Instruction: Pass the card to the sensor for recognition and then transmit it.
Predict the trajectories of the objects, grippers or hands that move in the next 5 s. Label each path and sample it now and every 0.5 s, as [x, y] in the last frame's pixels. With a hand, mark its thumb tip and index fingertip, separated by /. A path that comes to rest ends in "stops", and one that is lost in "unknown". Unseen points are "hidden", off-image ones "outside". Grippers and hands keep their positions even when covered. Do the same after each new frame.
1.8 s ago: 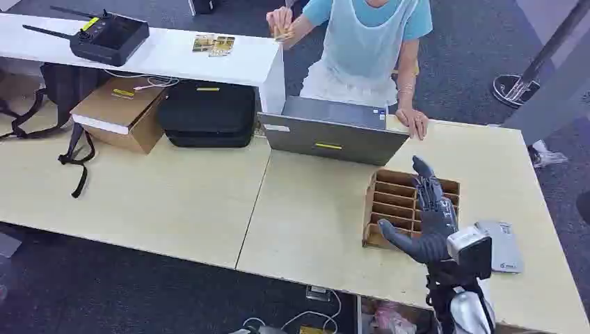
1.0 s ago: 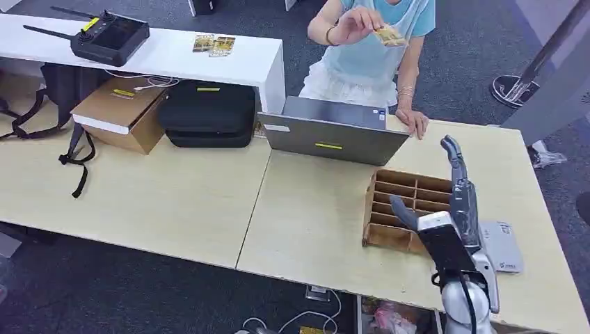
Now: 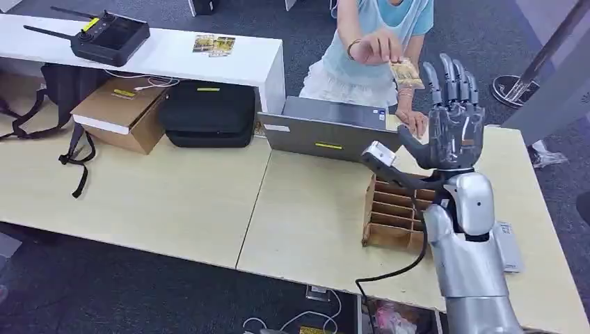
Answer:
yellow printed card: [406, 73] [397, 79] [395, 80] [414, 81] [461, 89] [528, 112] [550, 156] [548, 194] [542, 203] [539, 215] [536, 235]
robot hand: [402, 128]/[426, 64] [393, 108]/[403, 64] [391, 86]/[391, 69] [418, 83]/[423, 69] [472, 88]/[484, 76] [538, 108]/[555, 105] [561, 154]/[577, 152] [558, 192]/[574, 190] [551, 201]/[567, 198] [547, 213]/[563, 212] [543, 234]/[559, 232]
human hand on the left: [390, 60]/[398, 59] [381, 66]/[388, 66] [378, 75]/[383, 74] [367, 86]/[368, 91] [354, 96]/[353, 104] [349, 100]/[347, 105] stops

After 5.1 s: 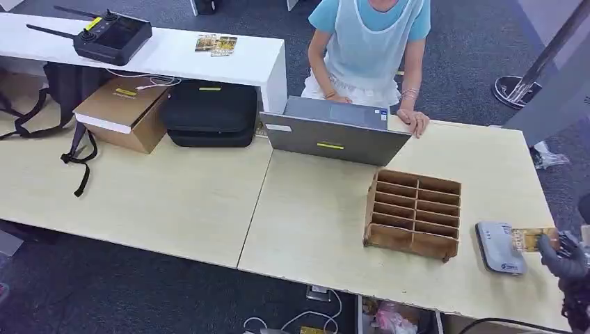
yellow printed card: [535, 240] [527, 243] [516, 244] [517, 246] [514, 246] [497, 221] [465, 164] [433, 108] [405, 82] [389, 77] [319, 20]
robot hand: [542, 238]/[558, 236] [535, 240]/[550, 238] [523, 241]/[537, 237] [524, 243]/[539, 241] [522, 243]/[537, 241] [502, 219]/[515, 215] [465, 165]/[474, 157] [428, 112]/[432, 99] [400, 88]/[401, 72] [395, 90]/[388, 59] [400, 93]/[412, 40]
human hand on the left: [350, 100]/[348, 105] [350, 100]/[348, 105] [350, 100]/[348, 105] [350, 100]/[348, 105] [350, 100]/[347, 105] [353, 94]/[351, 102] [363, 81]/[364, 94] [372, 67]/[376, 85] [381, 75]/[386, 90] [382, 82]/[388, 92] [318, 25]/[314, 12]
human hand on the right: [405, 122]/[413, 135] [405, 122]/[413, 135] [405, 122]/[413, 135] [405, 122]/[413, 135] [404, 122]/[413, 135] [403, 121]/[411, 134] [401, 120]/[409, 131] [400, 119]/[407, 129] stops

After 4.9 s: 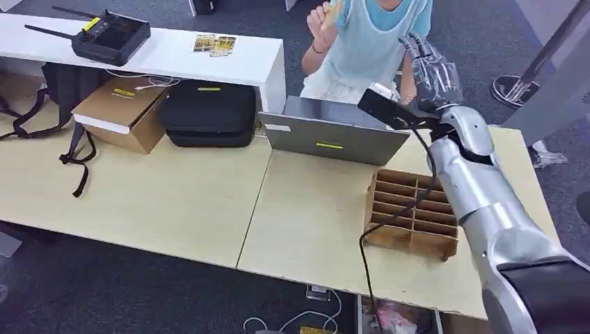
yellow printed card: [333, 13] [262, 48] stops
robot hand: [396, 90]/[401, 39] [417, 102]/[457, 46] [439, 163]/[477, 108] [461, 223]/[497, 171] [474, 269]/[507, 218] [450, 260]/[472, 208] [427, 251]/[437, 198] [425, 253]/[435, 200] [431, 259]/[443, 208] [441, 251]/[444, 230] [445, 246]/[448, 231]
human hand on the left: [330, 21]/[327, 5] [269, 39]/[261, 41] [289, 60]/[283, 63] [309, 81]/[304, 85] [325, 98]/[322, 103] stops

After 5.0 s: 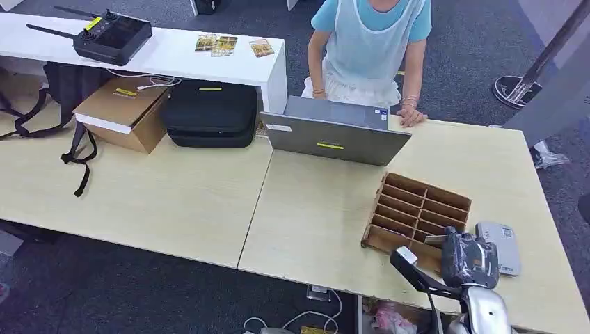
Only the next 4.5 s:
brownish gold card: [439, 240] [437, 241] [435, 237] [430, 196] [426, 128] [409, 79] [385, 71] [363, 79] [343, 93] [344, 95]
robot hand: [445, 246]/[448, 231] [445, 246]/[449, 231] [446, 241]/[451, 225] [444, 194]/[443, 183] [436, 125]/[434, 116] [416, 76]/[415, 65] [393, 77]/[394, 52] [385, 85]/[395, 38] [403, 83]/[433, 21] [424, 81]/[477, 18]
human hand on the left: [325, 98]/[322, 103] [325, 98]/[322, 103] [325, 98]/[322, 103] [330, 96]/[327, 103] [356, 79]/[359, 97] [379, 71]/[388, 90] [376, 78]/[383, 87] [361, 82]/[365, 94] [344, 92]/[345, 108] [341, 94]/[342, 109]

